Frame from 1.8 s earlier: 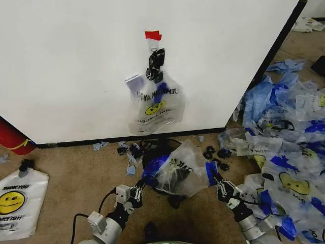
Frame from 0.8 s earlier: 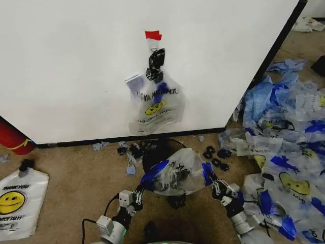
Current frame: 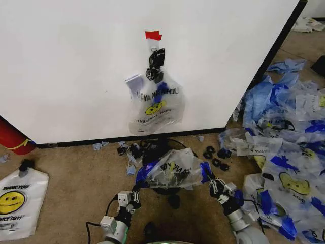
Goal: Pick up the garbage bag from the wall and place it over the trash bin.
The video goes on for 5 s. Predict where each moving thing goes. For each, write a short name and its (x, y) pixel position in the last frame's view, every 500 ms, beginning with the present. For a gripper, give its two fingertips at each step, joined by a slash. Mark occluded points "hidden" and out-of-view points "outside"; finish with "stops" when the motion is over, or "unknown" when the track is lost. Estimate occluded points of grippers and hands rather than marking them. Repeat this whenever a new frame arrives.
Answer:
robot's left gripper: (140, 182)/(140, 182) (137, 180)/(137, 180) (137, 180)/(137, 180) (137, 180)/(137, 180) (139, 181)/(139, 181) (135, 181)/(143, 181) (128, 183)/(146, 183) (125, 184)/(144, 184) (112, 175)/(133, 176) (125, 134)/(145, 140) (156, 127)/(172, 137)
robot's right gripper: (207, 169)/(207, 169) (205, 163)/(205, 163) (201, 161)/(201, 161) (199, 159)/(199, 159) (200, 159)/(200, 159) (208, 159)/(202, 162) (213, 159)/(199, 166) (218, 159)/(204, 166) (228, 137)/(213, 143) (254, 139)/(235, 143) (278, 163)/(255, 165)

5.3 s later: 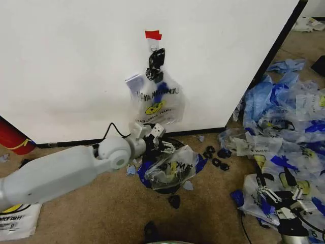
translucent plastic bag with blue handles: (171, 168) (171, 168) (173, 168) (175, 169) (175, 168) (164, 163) (159, 163) (161, 167) (161, 170) stops
black mesh trash bin: (165, 166) (165, 166) (167, 167) (169, 168) (168, 168) (155, 166) (151, 168) (153, 172) stops
robot's left gripper: (166, 132)/(180, 143) (159, 129)/(172, 139) (156, 135)/(165, 142) (159, 140)/(161, 142) (159, 147)/(160, 147) (138, 150)/(138, 150) (127, 158)/(128, 158) (130, 163)/(131, 162) (128, 165)/(138, 161) (108, 145)/(127, 140) (102, 145)/(121, 141)
robot's right gripper: (285, 167)/(261, 168) (288, 171)/(265, 172) (279, 172)/(257, 173) (274, 172)/(252, 174) (268, 172)/(247, 174) (258, 172)/(238, 174) (252, 169)/(233, 172) (255, 171)/(235, 173) (254, 169)/(235, 172) (231, 147)/(216, 145) (208, 157)/(190, 156)

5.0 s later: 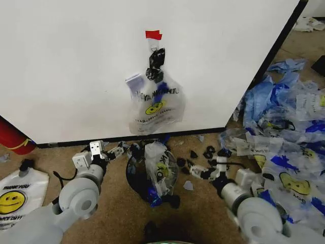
translucent plastic bag with blue handles: (160, 170) (160, 170) (160, 170) (160, 170) (161, 170) (165, 172) (168, 171) (172, 157) (174, 145) (169, 147) (168, 147)
black mesh trash bin: (151, 173) (151, 173) (151, 173) (151, 173) (152, 174) (156, 175) (160, 175) (165, 164) (168, 156) (164, 160) (163, 160)
robot's left gripper: (102, 145)/(121, 141) (102, 150)/(122, 146) (102, 152)/(121, 148) (103, 154)/(122, 150) (103, 155)/(123, 151) (105, 156)/(125, 152) (106, 156)/(126, 152) (112, 142)/(131, 138) (138, 121)/(155, 118) (138, 127)/(155, 125) (144, 131)/(160, 130)
robot's right gripper: (208, 157)/(190, 156) (198, 162)/(180, 162) (190, 164)/(172, 164) (187, 165)/(170, 165) (184, 167)/(167, 167) (182, 168)/(175, 168) (180, 170)/(180, 170) (188, 152)/(188, 152) (190, 139)/(189, 139) (182, 142)/(182, 142) (183, 141)/(183, 141)

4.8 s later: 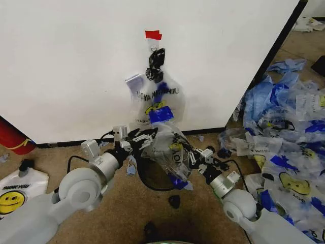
black mesh trash bin: (164, 160) (162, 161) (161, 161) (161, 161) (160, 161) (161, 160) (166, 157) (171, 153) (176, 149) (178, 148) (178, 147)
robot's left gripper: (138, 129)/(156, 128) (145, 131)/(160, 129) (150, 130)/(156, 129) (151, 131)/(151, 131) (150, 128)/(150, 128) (142, 125)/(142, 125) (141, 127)/(141, 127) (139, 127)/(139, 127) (140, 132)/(140, 132) (140, 135)/(140, 135) (140, 137)/(141, 137)
robot's right gripper: (183, 141)/(183, 141) (182, 142)/(182, 142) (182, 142)/(182, 142) (182, 142)/(182, 143) (182, 142)/(182, 142) (185, 144)/(185, 144) (191, 144)/(191, 144) (195, 139)/(195, 139) (197, 136)/(197, 136) (199, 135)/(199, 135) (200, 133)/(200, 133)

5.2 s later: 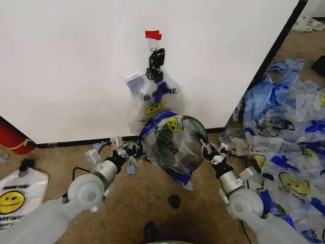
translucent plastic bag with blue handles: (172, 146) (174, 147) (185, 140) (185, 139) (185, 140) (184, 140) (183, 140) (183, 140) (183, 139) (181, 138) (180, 137)
black mesh trash bin: (178, 146) (181, 146) (189, 140) (189, 139) (189, 140) (188, 140) (187, 140) (187, 140) (187, 138) (186, 136) (185, 136)
robot's left gripper: (141, 137)/(141, 137) (133, 128)/(139, 126) (134, 134)/(147, 128) (149, 150)/(162, 142) (149, 143)/(161, 135) (153, 143)/(163, 135) (157, 138)/(160, 135) (158, 137)/(158, 137) (155, 140)/(155, 140) (153, 143)/(153, 143) (151, 144)/(151, 144)
robot's right gripper: (200, 133)/(200, 133) (201, 136)/(201, 136) (213, 134)/(213, 134) (213, 135)/(213, 135) (211, 136)/(211, 136) (211, 136)/(211, 136) (210, 135)/(210, 135) (210, 136)/(210, 136) (211, 134)/(211, 134) stops

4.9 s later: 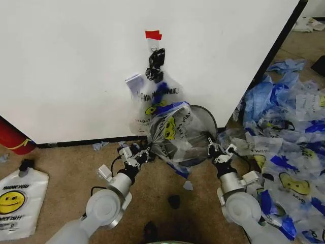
translucent plastic bag with blue handles: (180, 137) (182, 137) (183, 135) (184, 130) (184, 127) (182, 128) (182, 129) (181, 129) (182, 128) (183, 127) (180, 127)
black mesh trash bin: (185, 136) (186, 135) (187, 132) (187, 128) (187, 124) (184, 126) (185, 126) (184, 126) (184, 126) (186, 124) (182, 126)
robot's left gripper: (151, 144)/(151, 144) (150, 146)/(150, 146) (151, 154)/(155, 152) (155, 162)/(166, 158) (160, 159)/(172, 155) (168, 157)/(179, 153) (172, 157)/(181, 153) (173, 155)/(176, 153) (174, 155)/(174, 155) (172, 156)/(172, 156) (164, 156)/(164, 156)
robot's right gripper: (210, 132)/(210, 132) (209, 133)/(209, 133) (215, 135)/(215, 135) (212, 135)/(212, 135) (210, 135)/(210, 135) (207, 137)/(207, 137) stops

